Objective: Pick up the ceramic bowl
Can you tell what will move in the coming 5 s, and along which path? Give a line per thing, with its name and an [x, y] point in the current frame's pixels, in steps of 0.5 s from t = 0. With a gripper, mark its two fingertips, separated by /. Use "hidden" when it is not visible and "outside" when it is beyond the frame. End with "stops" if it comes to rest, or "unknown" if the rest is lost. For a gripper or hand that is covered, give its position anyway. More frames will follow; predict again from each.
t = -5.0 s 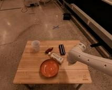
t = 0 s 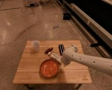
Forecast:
orange ceramic bowl: [49, 68] [49, 68] [49, 68] [49, 68] [49, 68] [49, 68] [50, 68] [50, 67] [50, 66] [50, 65] [51, 64]
white labeled bottle: [56, 58] [56, 58] [56, 58] [56, 58] [56, 58] [56, 58] [56, 57] [56, 57] [57, 56] [57, 55] [57, 55]
robot's right gripper: [64, 66]/[60, 61] [63, 67]/[59, 62] [62, 67]/[58, 62] [62, 68]/[58, 63] [63, 68]/[57, 60] [62, 71]/[54, 62] [61, 73]/[51, 65] [59, 73]/[51, 67] [56, 71]/[55, 69] [57, 71]/[54, 69] [58, 70]/[54, 67]

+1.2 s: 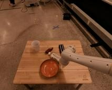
orange ceramic bowl: [49, 68] [49, 68] [49, 68] [49, 68] [50, 67] [50, 66] [50, 66] [51, 65] [51, 65] [50, 65] [50, 66]
white labeled bottle: [56, 58] [56, 58] [56, 58] [56, 58] [56, 57] [57, 56] [57, 56] [57, 55] stops
robot's right gripper: [62, 67]/[58, 62] [62, 68]/[58, 62] [64, 69]/[56, 60] [61, 72]/[52, 64] [60, 73]/[50, 66] [58, 72]/[52, 68] [56, 70]/[56, 69] [57, 72]/[53, 69] [58, 71]/[54, 68] [58, 70]/[54, 68] [57, 70]/[55, 68]

